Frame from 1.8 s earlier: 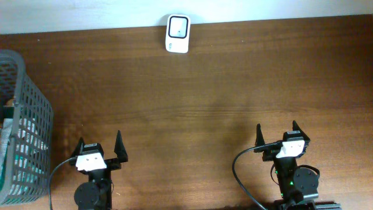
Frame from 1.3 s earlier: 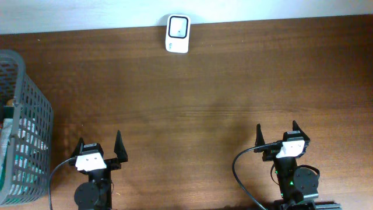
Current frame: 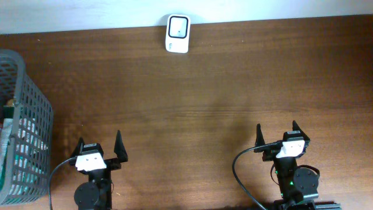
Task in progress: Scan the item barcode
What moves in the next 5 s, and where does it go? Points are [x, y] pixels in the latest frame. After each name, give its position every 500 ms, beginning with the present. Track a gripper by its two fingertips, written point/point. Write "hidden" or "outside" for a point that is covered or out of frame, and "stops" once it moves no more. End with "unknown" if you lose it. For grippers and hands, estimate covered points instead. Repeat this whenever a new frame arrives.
robot's left gripper: [83, 139]/[115, 133] [83, 139]/[115, 133] [83, 139]/[115, 133] [83, 139]/[115, 133] [83, 139]/[115, 133] [84, 138]/[115, 133] [67, 82]/[105, 79] outside outside/[19, 133] [6, 155]/[36, 141] [3, 139]/[3, 139]

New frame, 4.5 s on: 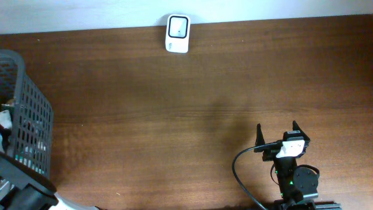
green 3M glove pouch: [5, 146] hidden hidden [142, 88] [159, 109] stops
white tube with gold cap: [16, 127] [16, 127] [16, 127] [16, 127] [16, 127] [16, 127] [16, 127] [20, 107] [27, 73] [44, 49] [101, 67]
robot's left gripper: [6, 155]/[36, 141] [3, 139]/[3, 139] outside [143, 78]/[143, 78] [151, 95]/[173, 81] [20, 60]/[58, 40] outside/[8, 119] [21, 136]/[25, 133] outside [85, 48]/[86, 48] [204, 87]/[204, 87]

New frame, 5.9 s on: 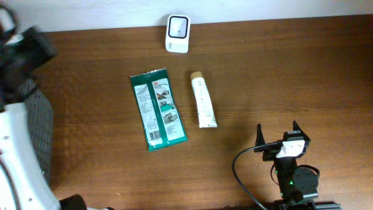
green 3M glove pouch: [159, 109] [159, 109] [159, 109] [159, 109] [159, 109] [171, 109] [180, 108] stops
small mint wipes packet: hidden hidden [26, 170] hidden [106, 120] [142, 113] [143, 116] stops
robot's left gripper: [32, 50]/[53, 38] outside/[4, 127] [21, 170]/[21, 170] outside [102, 110]/[102, 110] [139, 114]/[139, 114] [144, 115]/[144, 115] [73, 58]/[95, 48] outside outside outside

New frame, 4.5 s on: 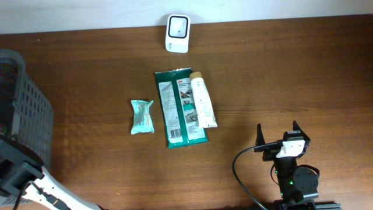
small jar with green lid: [1, 131] [1, 131] [24, 84] [64, 49] [118, 75] [132, 82] stops
robot's left gripper: outside outside outside [72, 61]/[90, 53] [124, 81]/[138, 78] [117, 74]/[139, 70] outside outside outside/[1, 148] outside [19, 63]/[19, 63]

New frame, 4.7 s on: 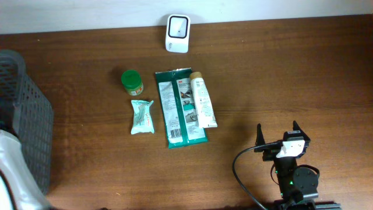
white tube with gold cap: [203, 100] [203, 100] [203, 100] [203, 100] [203, 100] [203, 100] [203, 100] [203, 100] [202, 101] [200, 101] [227, 106]
robot's left gripper: outside [89, 96]/[89, 96] [124, 110]/[124, 110] [114, 110]/[135, 103] [97, 92]/[126, 81] stops
robot's right gripper: [261, 125]/[293, 122] [261, 125]/[293, 122] [261, 125]/[293, 122] [261, 125]/[293, 122] [259, 125]/[290, 121] [242, 107]/[269, 97] [220, 93]/[236, 94] [209, 100]/[220, 102] [208, 99]/[217, 100] [204, 103]/[204, 103] [227, 104]/[227, 104]

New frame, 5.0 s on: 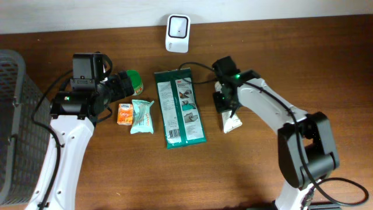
white tube with gold cap: [227, 106] [231, 106] [226, 92] [219, 70] [193, 34] [185, 33] [216, 39] [271, 68] [285, 99] [287, 105] [287, 105]
robot's left gripper: [97, 92]/[126, 81] [97, 92]/[126, 81] [97, 92]/[126, 81] [97, 92]/[126, 81] [97, 92]/[126, 81] [97, 92]/[126, 81] [97, 92]/[126, 81] [97, 92]/[126, 81] [97, 92]/[126, 81] [105, 91]/[132, 82] [161, 109]/[161, 109]
robot's right gripper: [227, 104]/[227, 104] [230, 110]/[239, 111] [226, 113]/[227, 113] [224, 86]/[224, 86] [194, 38]/[195, 38] [204, 40]/[204, 39] [200, 35]/[201, 34] [269, 76]/[269, 76] [274, 103]/[289, 112] [226, 89]/[238, 90] [226, 88]/[237, 88]

